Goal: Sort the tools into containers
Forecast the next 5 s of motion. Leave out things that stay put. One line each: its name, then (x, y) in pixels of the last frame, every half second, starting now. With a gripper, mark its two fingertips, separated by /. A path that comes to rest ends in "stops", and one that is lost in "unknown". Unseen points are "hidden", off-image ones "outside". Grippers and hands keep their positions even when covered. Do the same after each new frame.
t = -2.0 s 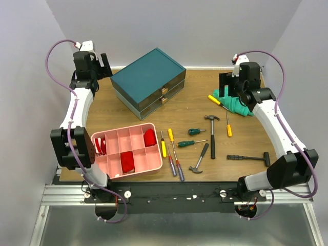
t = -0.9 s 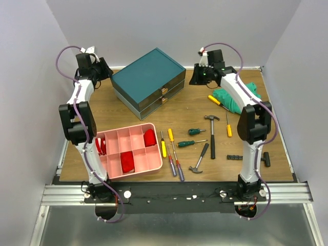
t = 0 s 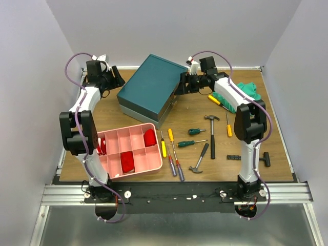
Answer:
teal drawer box: (153, 90) (153, 90) (153, 90) (153, 90) (155, 90) (163, 91) stops
clear plastic drawer: (157, 90) (157, 90) (157, 90) (157, 90) (161, 90) (174, 91) (183, 93) (192, 96) stops
robot's left gripper: (114, 84)/(124, 82) (114, 84)/(124, 81) (115, 88)/(125, 85) (118, 100)/(129, 98) (125, 104)/(135, 105) (129, 105)/(138, 107) (129, 100)/(139, 102) (129, 94)/(139, 96) (127, 90)/(138, 92) (125, 94)/(136, 95) (123, 95)/(134, 97)
robot's right gripper: (174, 94)/(182, 93) (174, 99)/(184, 98) (175, 95)/(185, 97) (176, 93)/(186, 95) (178, 93)/(188, 94) (196, 91)/(207, 92) (202, 92)/(214, 92) (213, 97)/(226, 96) (222, 112)/(235, 110) (223, 127)/(233, 125) (228, 129)/(228, 129)

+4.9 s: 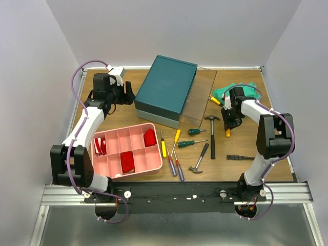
small orange screwdriver: (228, 126) (228, 91) (203, 87) (193, 96) stops
green cloth: (236, 97) (236, 100) (235, 101) (237, 100) (237, 100) (237, 100) (240, 100) (245, 100) stops
robot's left gripper: (123, 95)/(134, 97) (124, 95)/(135, 96) (125, 91)/(136, 91) (125, 93)/(136, 94) (122, 95)/(133, 97) (119, 99)/(130, 102) stops
robot's right gripper: (226, 129)/(230, 129) (228, 96)/(228, 96) (201, 91)/(203, 92) (223, 83)/(229, 85) (222, 97)/(223, 96) (222, 96)/(223, 96) (229, 97)/(229, 97) (225, 92)/(230, 91) (215, 97)/(220, 93) (218, 100)/(223, 96) (220, 106)/(223, 103)

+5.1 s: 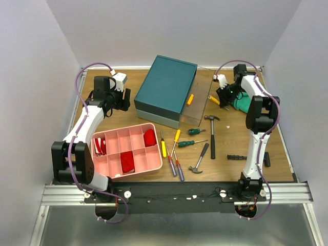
yellow screwdriver with black collar: (218, 103) (220, 103) (220, 88) (204, 79) (204, 97) hidden hidden (204, 98) stops
long green screwdriver: (191, 143) (191, 143) (191, 143) (191, 143) (191, 143) (191, 143) (191, 143) (191, 142) (188, 128) (187, 112) (191, 107)
robot's left gripper: (118, 101)/(129, 104) (118, 99)/(130, 102) (122, 96)/(133, 98) (122, 95)/(134, 96) (124, 95)/(136, 96) (128, 93)/(139, 95) (127, 94)/(138, 95) (125, 97)/(137, 99) (125, 100)/(137, 101) (125, 99)/(137, 100) (124, 96)/(136, 99)
robot's right gripper: (219, 107)/(222, 104) (224, 114)/(224, 114) (224, 87)/(224, 87) (201, 83)/(202, 83) (203, 84)/(209, 86) (210, 130)/(211, 119) (187, 141)/(184, 130) (183, 147)/(180, 136) (184, 145)/(183, 142) (183, 107)/(182, 103) (192, 91)/(194, 90)

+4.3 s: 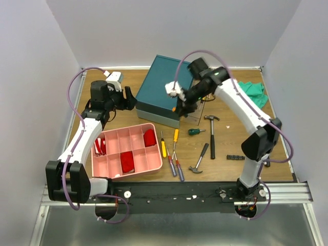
long green screwdriver: (184, 114) (189, 109) (193, 105) (195, 102) (196, 102) (197, 102) (197, 102) (197, 102) (197, 102) (197, 102) (193, 101)
blue and red screwdriver: (179, 168) (179, 168) (179, 168) (179, 168) (179, 168) (179, 168) (181, 166) (183, 159) (192, 124) (201, 90) (199, 97)
robot's left gripper: (125, 98)/(137, 100) (125, 98)/(136, 101) (125, 96)/(137, 100) (128, 100)/(139, 103) (125, 98)/(137, 100) (118, 102)/(131, 101) (115, 104)/(128, 102) (117, 100)/(129, 99) (125, 84)/(136, 85) (130, 94)/(142, 96) (133, 93)/(146, 95)
robot's right gripper: (177, 115)/(176, 112) (191, 100)/(192, 98) (194, 84)/(196, 84) (197, 78)/(207, 77) (178, 143)/(185, 132) (177, 167)/(185, 158) (178, 167)/(184, 163) (182, 162)/(182, 162) (189, 117)/(189, 117) (195, 88)/(204, 86) (175, 126)/(182, 115)

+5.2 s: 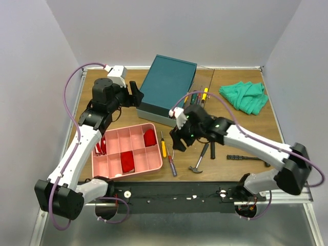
blue and red screwdriver: (172, 163) (171, 163) (171, 163) (171, 160) (180, 130) (188, 101) hidden hidden (189, 107) stops
robot's left gripper: (129, 92)/(142, 94) (102, 92)/(118, 91) (99, 95)/(113, 93) (102, 97)/(116, 95) (102, 98)/(115, 95) (108, 98)/(121, 97) (110, 96)/(123, 96) (113, 106)/(125, 106) (112, 116)/(125, 116) (111, 118)/(124, 118) (110, 119)/(123, 119)
robot's right gripper: (173, 147)/(180, 138) (173, 164)/(182, 158) (173, 165)/(180, 161) (169, 166)/(176, 162) (175, 164)/(175, 164) (183, 104)/(183, 104) (189, 93)/(200, 92) (172, 132)/(179, 125) (167, 140)/(176, 137) (170, 136)/(178, 135) (169, 133)/(177, 132)

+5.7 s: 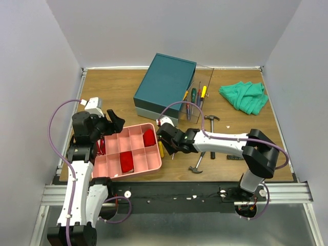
long orange screwdriver: (175, 141) (174, 142) (173, 143) (173, 143) (172, 144) (174, 140) (178, 135) (203, 92) (199, 90) (201, 94) (201, 94)
robot's left gripper: (111, 121)/(124, 120) (110, 122)/(123, 121) (110, 123)/(123, 121) (109, 122)/(121, 120) (109, 119)/(121, 116) (108, 118)/(120, 115) (107, 113)/(120, 111) (110, 105)/(122, 104) (116, 103)/(128, 101) (125, 102)/(137, 106) (112, 103)/(127, 105)
robot's right gripper: (169, 148)/(175, 143) (171, 146)/(178, 142) (168, 156)/(174, 153) (176, 159)/(183, 156) (169, 145)/(177, 142) (174, 146)/(174, 146) (179, 136)/(179, 136) (202, 93)/(202, 93) (193, 80)/(202, 80) (192, 107)/(202, 95) (168, 140)/(175, 127)

